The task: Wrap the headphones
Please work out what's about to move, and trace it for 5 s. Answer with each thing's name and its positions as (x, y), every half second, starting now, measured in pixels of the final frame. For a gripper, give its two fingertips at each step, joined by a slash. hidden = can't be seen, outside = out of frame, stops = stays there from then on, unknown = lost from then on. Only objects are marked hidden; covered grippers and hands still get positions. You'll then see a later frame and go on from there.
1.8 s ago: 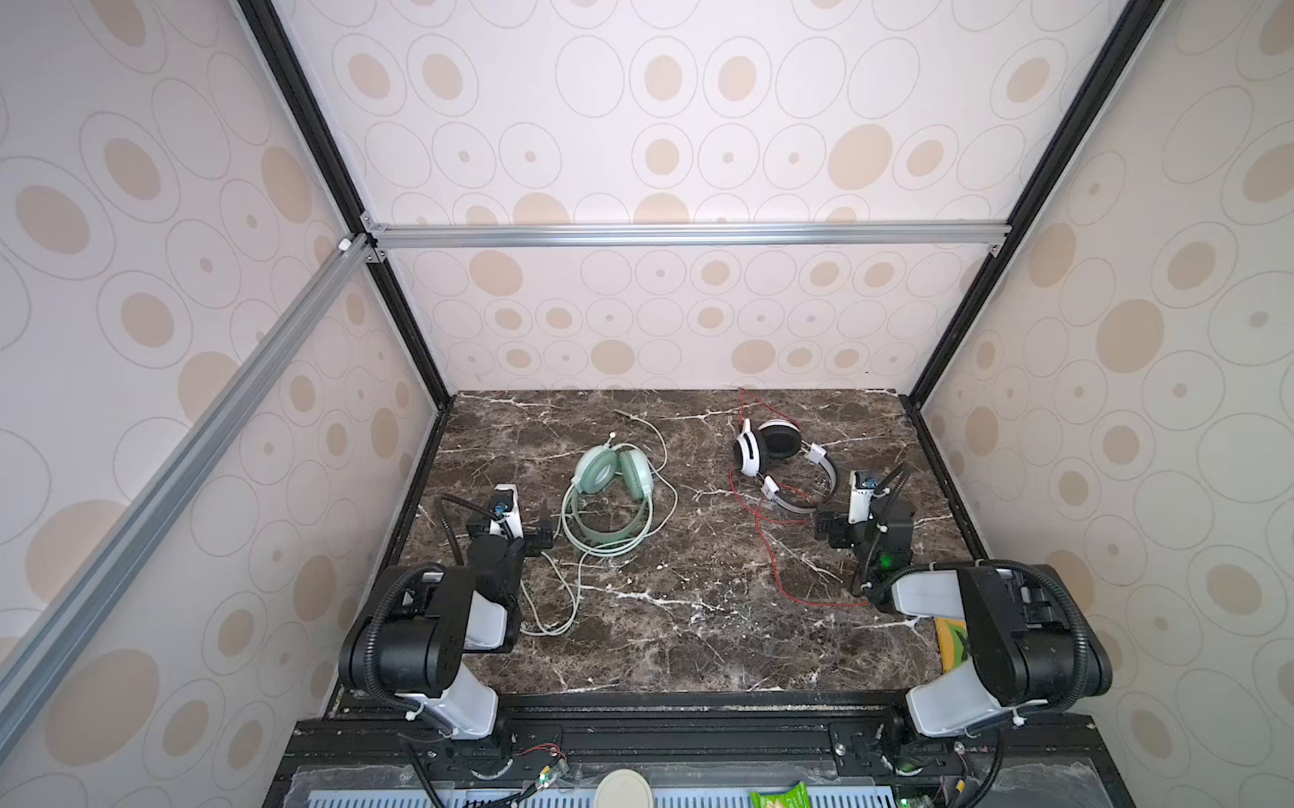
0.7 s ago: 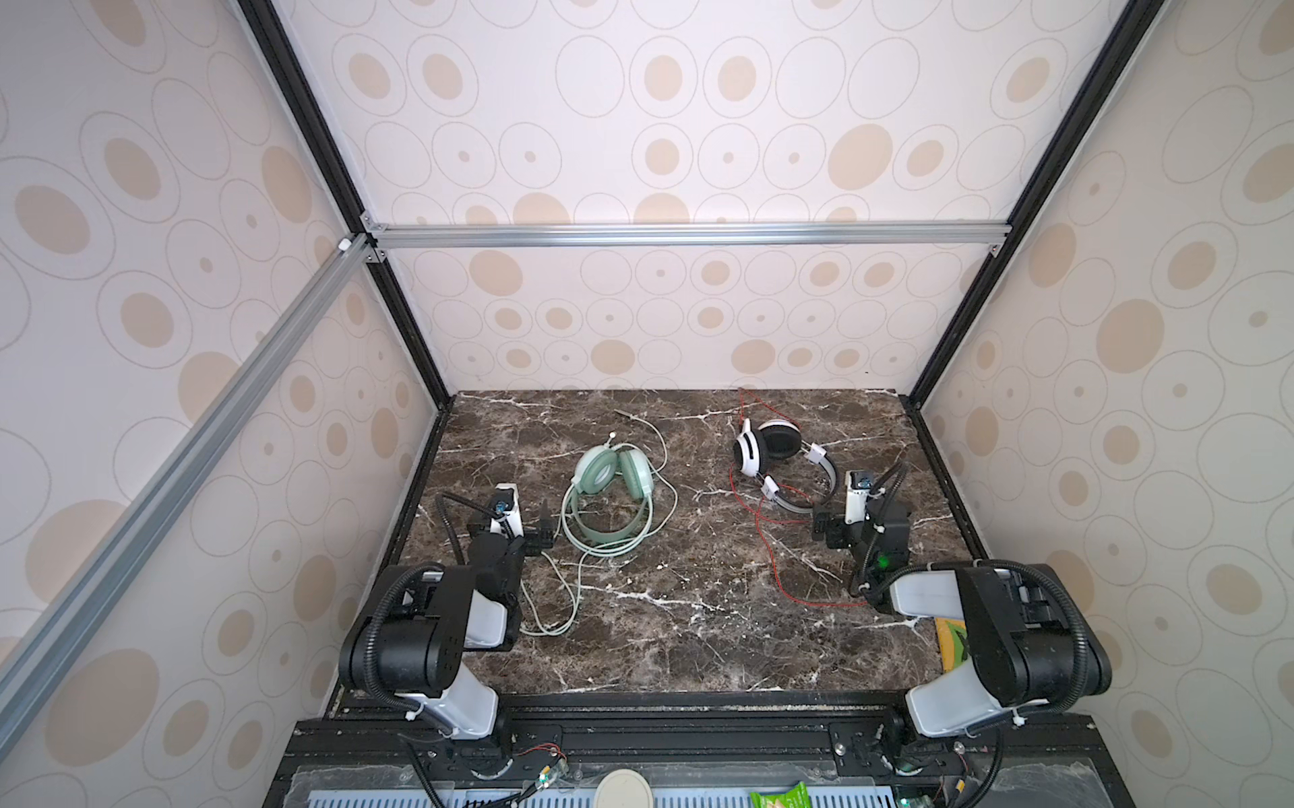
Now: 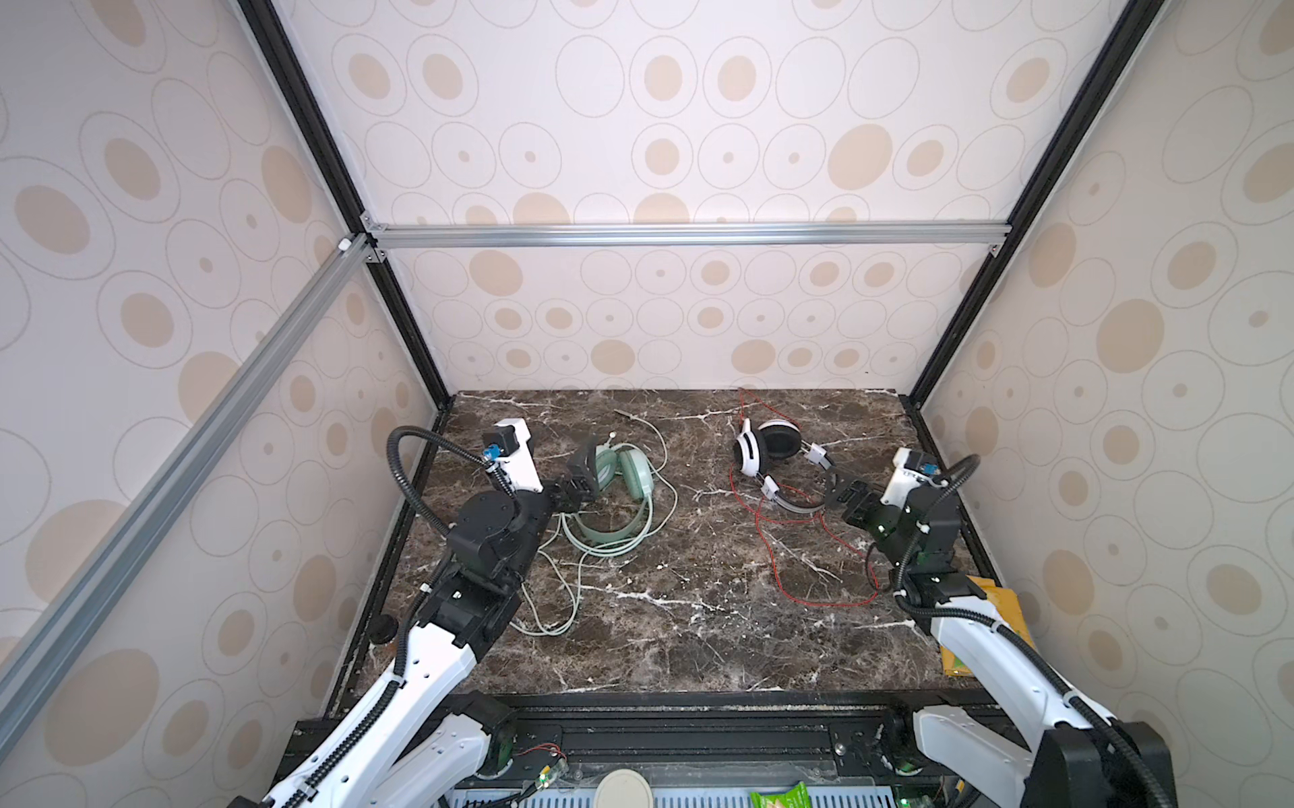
mint green wired headphones: (609, 499) (609, 499) (609, 499) (609, 499) (613, 499) (657, 472) (689, 472) (686, 452) (693, 460) (704, 472) (709, 474)
left gripper: (582, 444)/(602, 477) (556, 489)/(578, 521) (568, 471)/(586, 499) (560, 495)/(578, 523) (560, 505)/(574, 529) (635, 512)/(649, 533) (673, 512)/(688, 532) (675, 506)/(691, 526) (677, 496)/(690, 514) stops
right gripper: (825, 503)/(849, 477) (673, 457)/(677, 436) (635, 469)/(637, 448) (609, 483)/(611, 461) (627, 481)/(641, 467) (686, 459)/(696, 445) (723, 465)/(736, 453) (723, 454)/(737, 442) (729, 461)/(743, 450) (739, 472)/(753, 462) (742, 474)/(756, 464)

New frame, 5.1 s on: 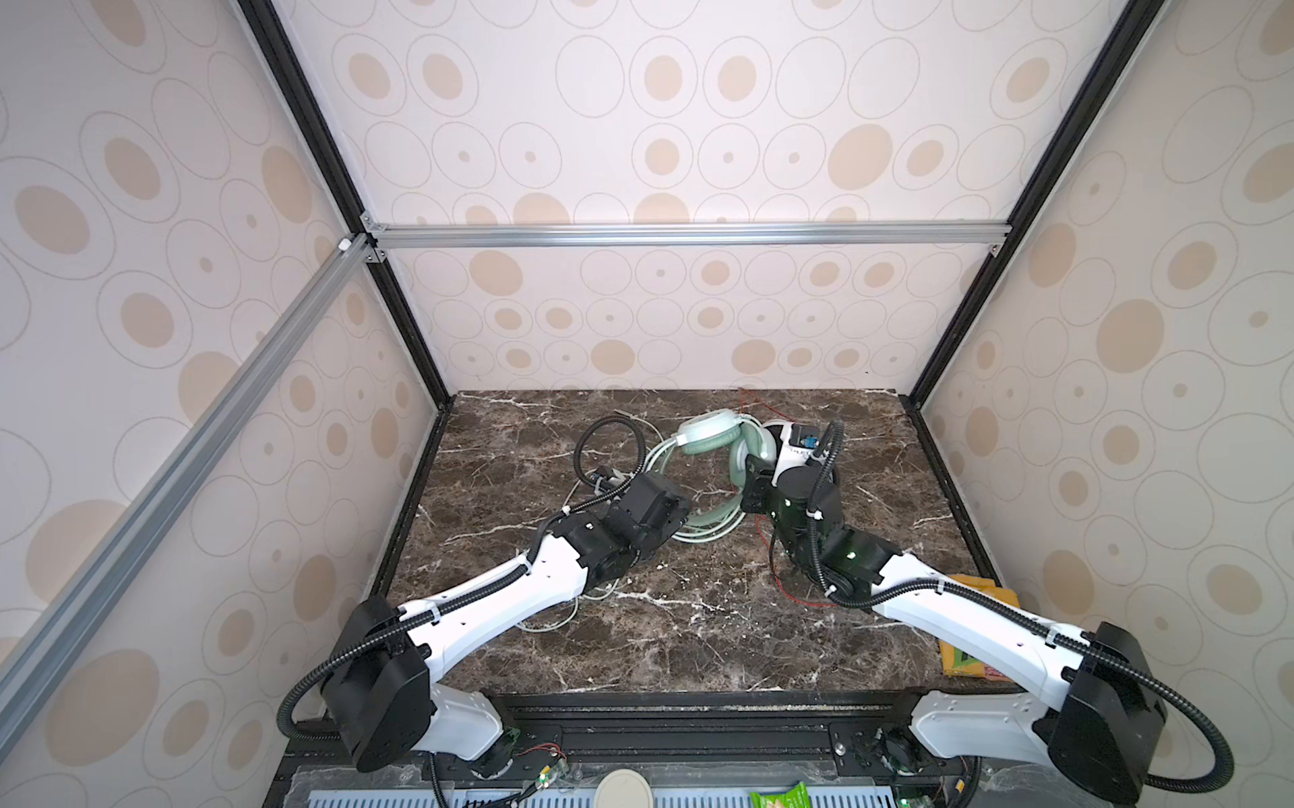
mint green wired headphones: (710, 475) (712, 475) (681, 470) (630, 449) (632, 418) (664, 396) (702, 374) (705, 349) (703, 337) (698, 335) (693, 329)
left gripper: (677, 491)/(689, 505) (679, 491)/(689, 504) (646, 491)/(655, 502) (589, 482)/(597, 492) (587, 464)/(595, 473) (622, 448)/(630, 457) (657, 424)/(665, 432) (662, 403)/(670, 411) (661, 393)/(669, 402) (656, 392)/(664, 400) (650, 386)/(658, 394)
right gripper: (742, 475)/(756, 465) (741, 480)/(761, 468) (763, 502)/(789, 493) (777, 554)/(806, 545) (734, 574)/(762, 558) (706, 549)/(734, 534) (692, 542)/(717, 528) (664, 533)/(688, 522) (639, 524)/(662, 513) (642, 515)/(664, 505) (670, 541)/(694, 527)

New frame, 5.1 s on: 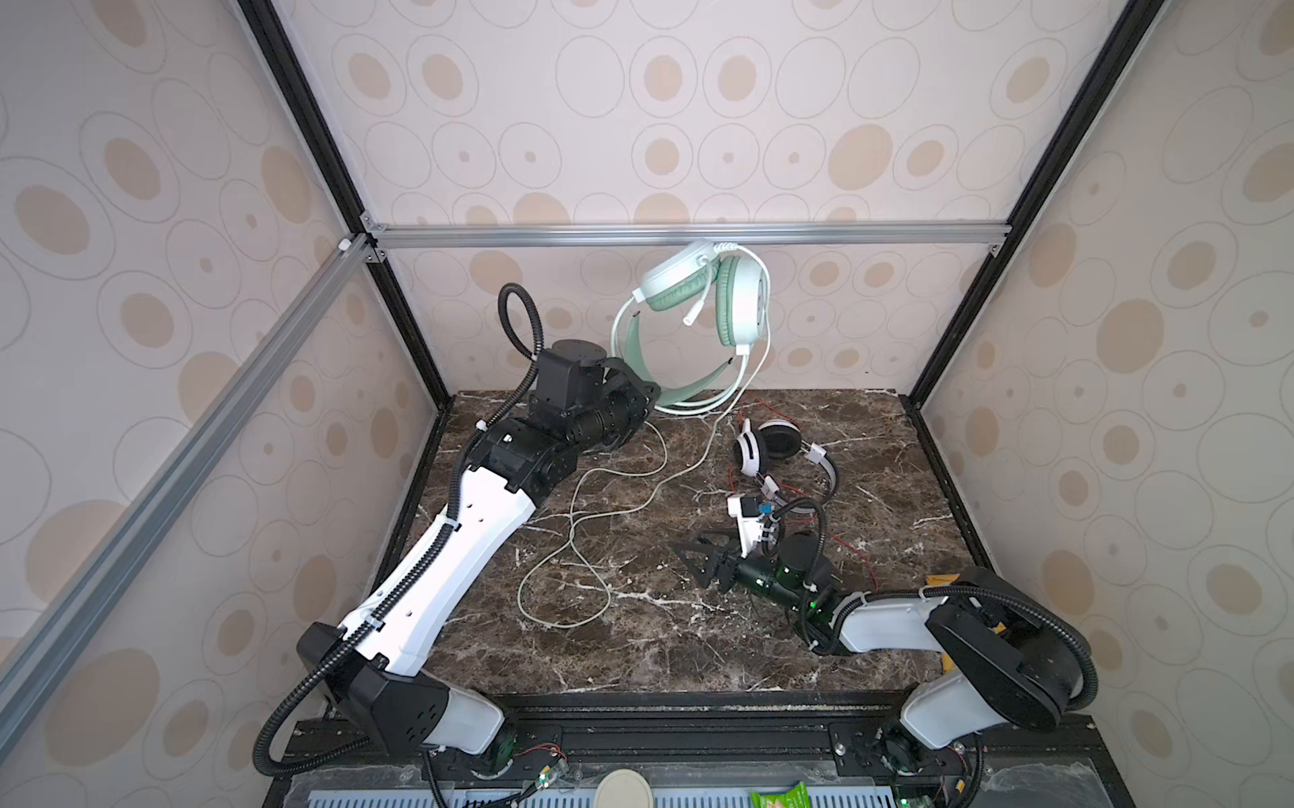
mint green wired headphones: (692, 327) (696, 315) (696, 305) (673, 325) (641, 386) (632, 438) (673, 515) (675, 528) (677, 511) (675, 503) (689, 526)
left gripper: (649, 384)/(657, 392) (657, 376)/(665, 384) (661, 372)/(669, 380) (637, 378)/(645, 387) (598, 405)/(604, 415) (599, 447)/(605, 456) (630, 511)/(637, 520) (629, 525)/(637, 533) (635, 510)/(643, 518) stops
right gripper: (677, 551)/(702, 535) (659, 513)/(685, 505) (647, 495)/(669, 487) (676, 503)/(685, 501) (745, 535)/(751, 531) (757, 570)/(763, 566) (766, 515)/(772, 511) (770, 483)/(776, 479) (772, 496)/(776, 491) (801, 515)/(806, 509) (801, 483)/(807, 479)

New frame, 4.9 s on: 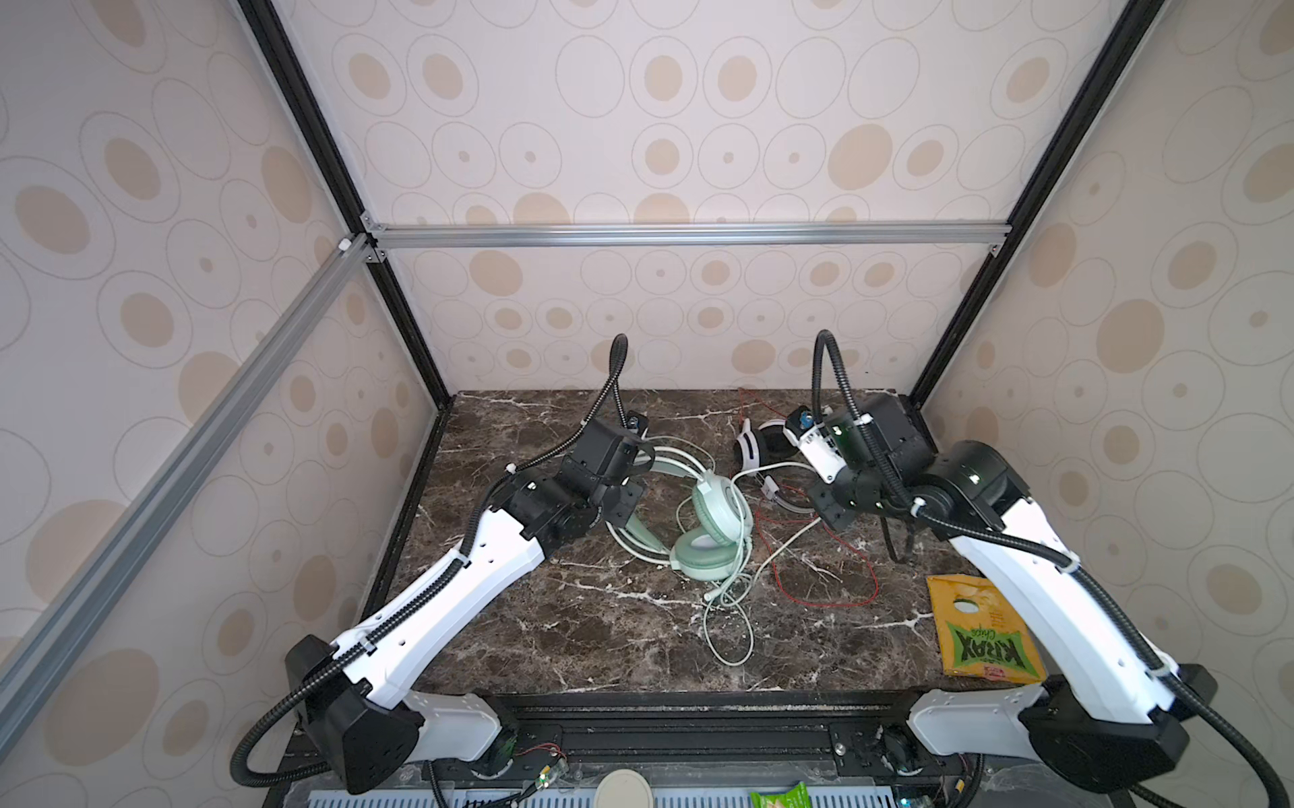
mint green wired headphones: (681, 513) (718, 580) (736, 610) (694, 478) (664, 416) (641, 384) (621, 400) (643, 444) (644, 462) (631, 472) (631, 467)
left gripper: (621, 495)/(629, 503) (655, 543)/(663, 551) (669, 568)/(677, 576) (621, 475)/(628, 485) (596, 434)/(602, 444) (580, 412)/(586, 422) (566, 420)/(572, 430) (601, 459)/(607, 467) (610, 472)/(617, 480) (600, 479)/(606, 487) (588, 474)/(594, 484)
right gripper: (813, 513)/(819, 509) (754, 362)/(760, 358) (752, 400)/(758, 398) (759, 448)/(763, 443) (723, 496)/(726, 490) (708, 523)/(710, 517) (714, 531)/(718, 525) (714, 525)/(718, 519) (714, 511)/(718, 505) (735, 490)/(741, 484) (738, 518)/(748, 510)

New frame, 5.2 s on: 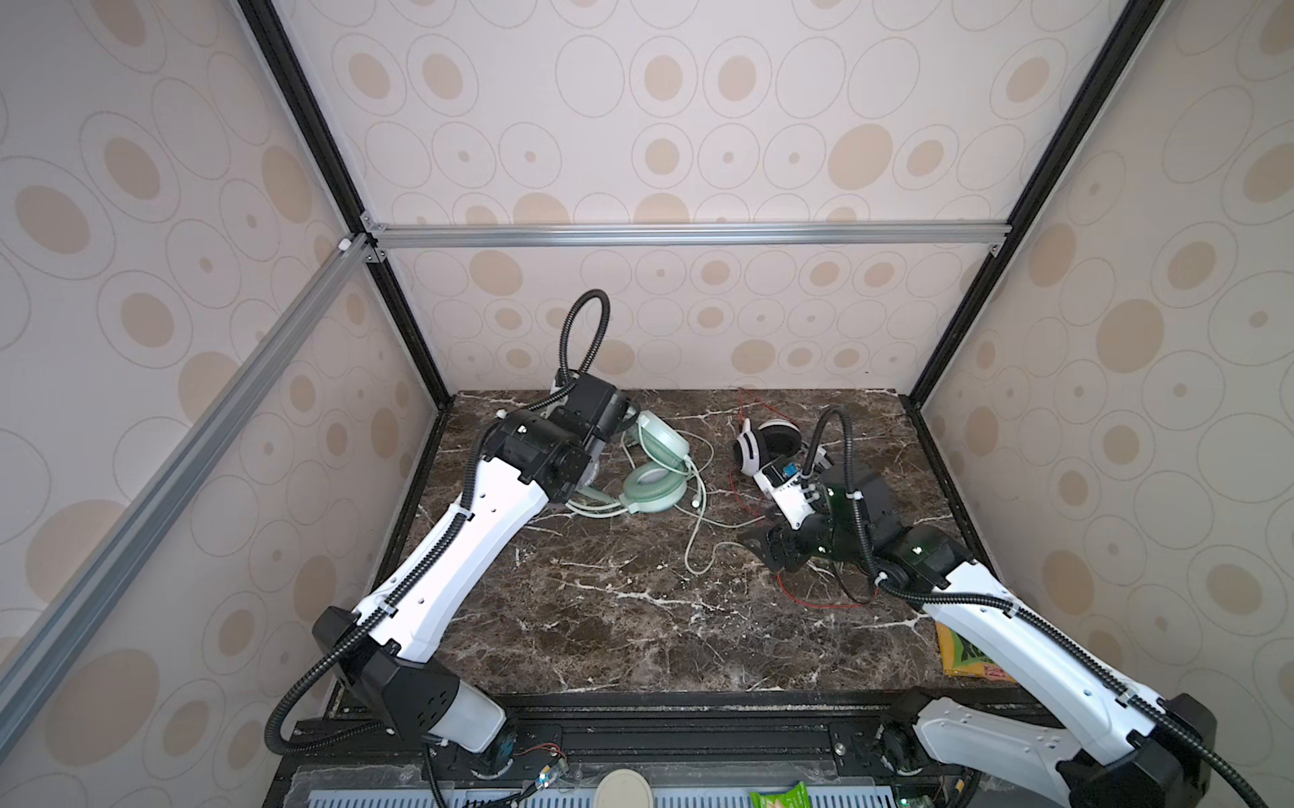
mint green wired headphones: (633, 463) (636, 429) (645, 430) (645, 430) (643, 430) (644, 430) (642, 426) (636, 415) (630, 404) (638, 444) (649, 497)
left gripper: (582, 471)/(588, 481) (574, 443)/(581, 453) (580, 444)/(586, 454) (582, 444)/(588, 454) (576, 444)/(582, 454) (580, 444)/(586, 454) (581, 439)/(587, 449) (577, 426)/(583, 436) (573, 413)/(579, 423) (584, 450)/(590, 461) (599, 501)/(606, 511)
right gripper: (736, 539)/(748, 529) (707, 572)/(728, 556) (685, 551)/(702, 537) (685, 523)/(702, 517) (698, 509)/(706, 503) (686, 539)/(692, 533) (685, 567)/(689, 561) (698, 591)/(702, 584) (711, 615)/(715, 607) (727, 566)/(732, 559) (743, 498)/(749, 492)

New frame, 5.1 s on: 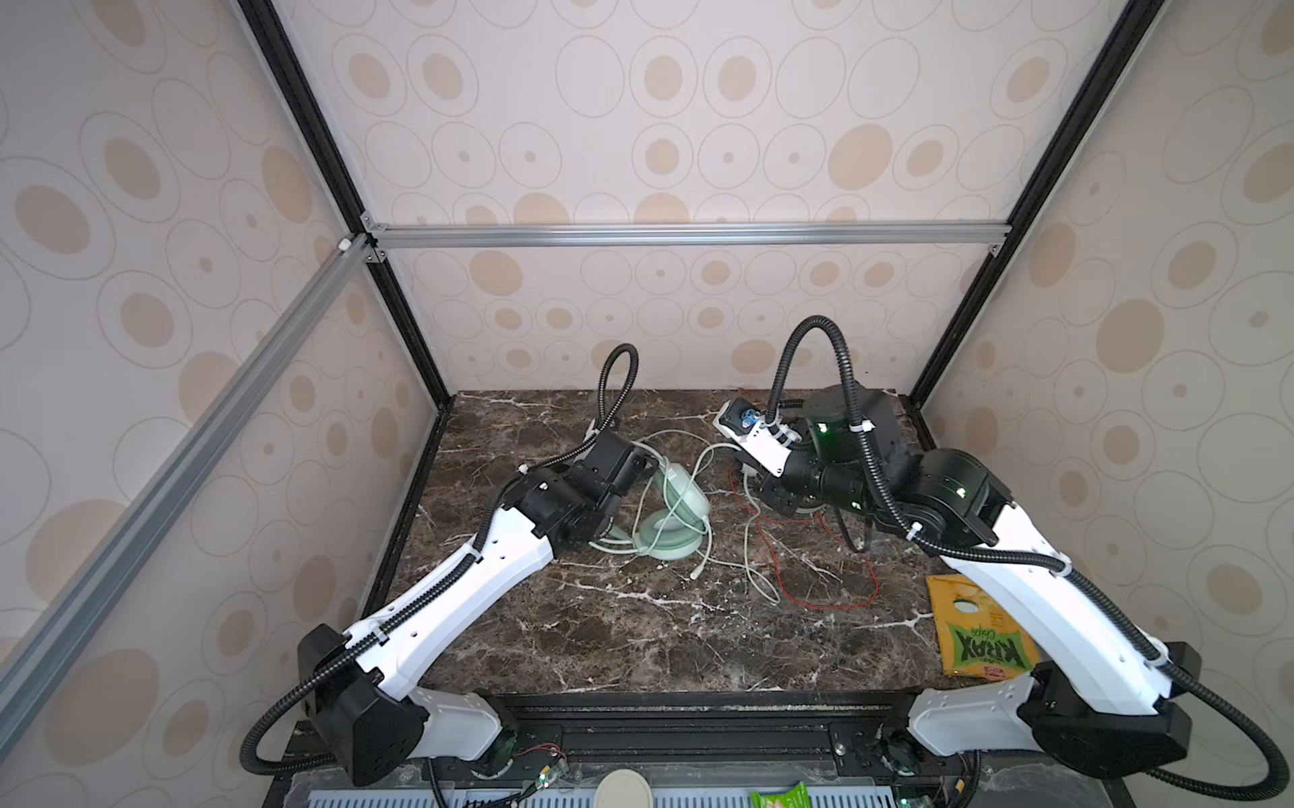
mint green wired headphones: (651, 507) (673, 528) (676, 496) (677, 435) (689, 372) (687, 374) (674, 375) stops
left gripper: (602, 511)/(609, 521) (618, 525)/(624, 535) (613, 492)/(618, 502) (603, 434)/(607, 444) (609, 378)/(613, 388) (609, 380)/(613, 390) (598, 381)/(602, 391) stops
right gripper: (746, 485)/(752, 479) (726, 453)/(731, 447) (723, 464)/(727, 457) (731, 508)/(739, 497) (732, 515)/(750, 499) (714, 495)/(732, 483) (711, 457)/(722, 446) (675, 445)/(682, 433) (680, 450)/(686, 439) (717, 448)/(724, 437) (732, 457)/(740, 440)

